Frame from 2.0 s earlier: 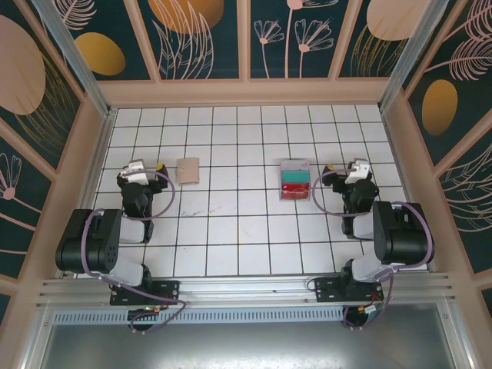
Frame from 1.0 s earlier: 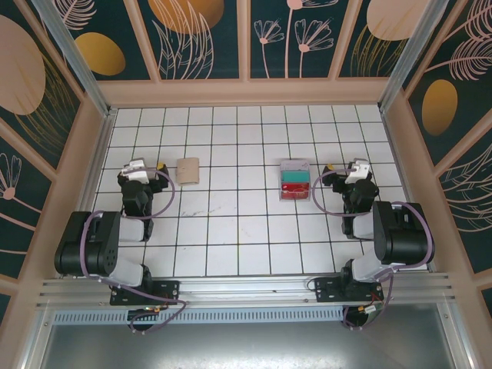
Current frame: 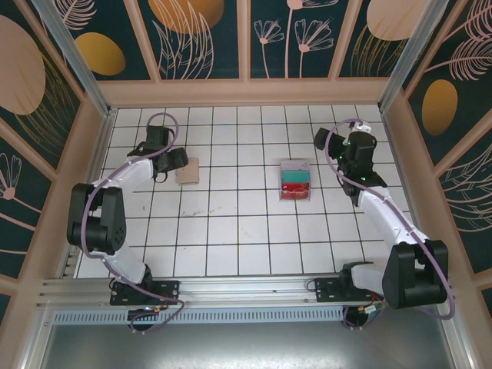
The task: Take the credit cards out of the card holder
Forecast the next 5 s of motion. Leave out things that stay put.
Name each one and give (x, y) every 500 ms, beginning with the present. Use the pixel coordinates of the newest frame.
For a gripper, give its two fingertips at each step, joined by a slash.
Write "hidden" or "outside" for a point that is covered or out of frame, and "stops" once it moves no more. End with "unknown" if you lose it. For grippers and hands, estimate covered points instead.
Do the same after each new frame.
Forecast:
beige card holder: (188, 171) (191, 173) (206, 186) (223, 203) (225, 204) (225, 204) (225, 204) (226, 204) (223, 204) (222, 207) (220, 208)
left gripper: (161, 158)/(178, 159) (176, 166)/(190, 168) (195, 180)/(207, 184) (211, 196)/(222, 200) (214, 197)/(222, 200) (214, 199)/(220, 202) (214, 201)/(218, 203) (215, 199)/(218, 200) (215, 194)/(218, 195) (209, 198)/(211, 199) (204, 204)/(206, 206)
right gripper: (326, 140)/(351, 140) (322, 144)/(346, 144) (318, 146)/(341, 145) (308, 151)/(331, 149) (298, 158)/(320, 154) (298, 160)/(319, 156) (294, 163)/(314, 158) (268, 174)/(282, 166) (245, 188)/(250, 175) (244, 194)/(247, 182) (238, 204)/(239, 198)

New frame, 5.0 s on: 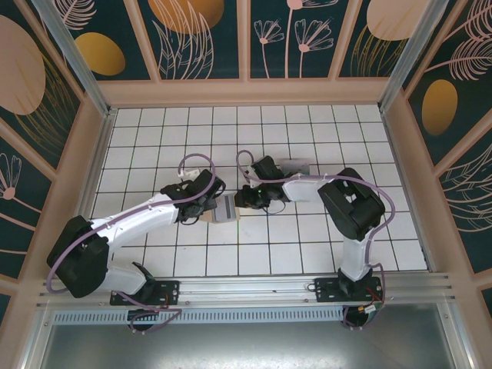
beige card holder: (220, 208) (219, 208) (220, 200) stops
left gripper: (204, 204)/(206, 206) (204, 206)/(207, 208) (208, 204)/(210, 205) (206, 201)/(208, 202) (199, 200)/(202, 201) (200, 199)/(202, 201) (205, 200)/(207, 202) (210, 200)/(212, 202) (213, 199)/(216, 200) (217, 194)/(220, 196) (212, 197)/(215, 198)
right gripper: (238, 204)/(239, 198) (238, 204)/(238, 199) (237, 191)/(238, 187) (237, 189)/(237, 186) (242, 192)/(243, 189) stops

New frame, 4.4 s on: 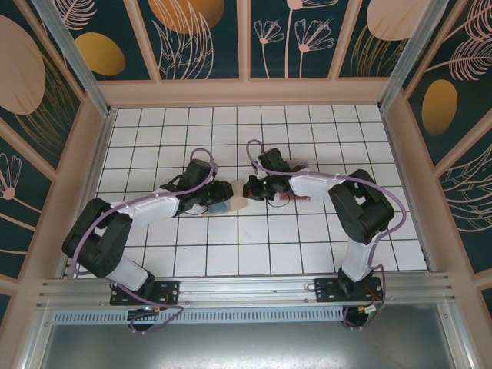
left gripper: (218, 194)/(221, 195) (213, 196)/(216, 198) (208, 199)/(211, 200) (207, 200)/(209, 201) (209, 200)/(212, 201) (212, 198)/(215, 200) (218, 194)/(220, 196) (210, 196)/(212, 198) (202, 200)/(205, 201) stops
right gripper: (244, 193)/(245, 190) (244, 193)/(245, 190) (244, 193)/(245, 190) (244, 193)/(245, 190) (244, 193)/(245, 190) (244, 193)/(245, 190) (244, 194)/(245, 188) (242, 189)/(243, 180) (233, 188)/(235, 178) (226, 194)/(227, 186) (222, 199)/(224, 191)

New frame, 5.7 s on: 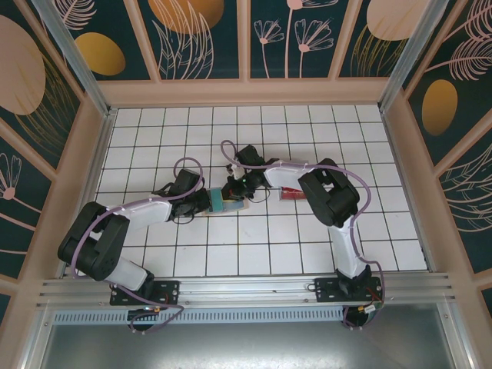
teal credit card: (215, 200) (215, 200) (215, 200) (215, 200) (215, 200) (216, 200) (218, 199) (220, 199) (221, 199) (225, 199) (234, 195)
right gripper: (223, 200)/(224, 194) (225, 198)/(226, 192) (221, 198)/(223, 192) (221, 199)/(222, 193) (222, 199)/(223, 194) (223, 199)/(223, 195) (226, 198)/(226, 194) (227, 197)/(227, 194) (227, 198)/(227, 194) (231, 199)/(232, 195) (240, 194)/(240, 191)

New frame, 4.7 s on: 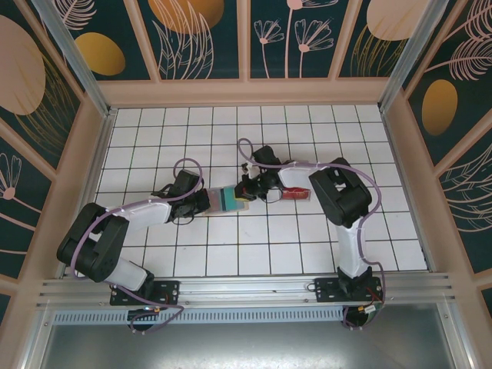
teal credit card: (228, 198) (239, 193) hidden hidden hidden hidden hidden hidden (293, 176) hidden hidden
left gripper: (203, 201)/(205, 203) (202, 201)/(204, 203) (203, 195)/(206, 196) (204, 188)/(207, 190) (205, 181)/(208, 183) (205, 181)/(208, 183) (205, 181)/(208, 183) (205, 181)/(208, 183) (204, 181)/(207, 183) (201, 190)/(203, 192) (204, 198)/(206, 200)
right gripper: (235, 198)/(235, 195) (244, 191)/(244, 188) (260, 186)/(261, 183) (276, 181)/(277, 179) (291, 177)/(293, 175) (291, 179)/(292, 177) (291, 181)/(292, 177) (291, 180)/(294, 173) (283, 165)/(291, 158) (256, 179)/(259, 170) (247, 193)/(248, 188)

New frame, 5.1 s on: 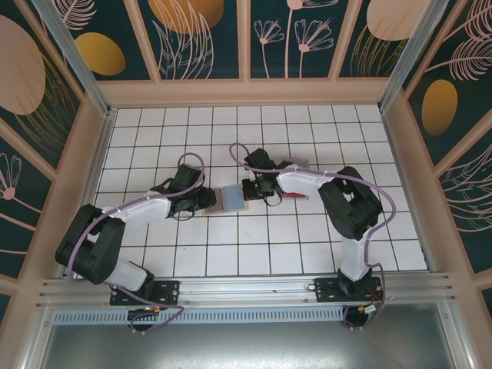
right gripper: (246, 196)/(247, 192) (244, 198)/(245, 194) (244, 198)/(245, 194) (244, 198)/(245, 194) (244, 198)/(245, 194) (244, 198)/(245, 194) (244, 198)/(245, 194) (241, 196)/(242, 191) (237, 194)/(238, 187) (229, 192)/(230, 184) (220, 196)/(222, 188)

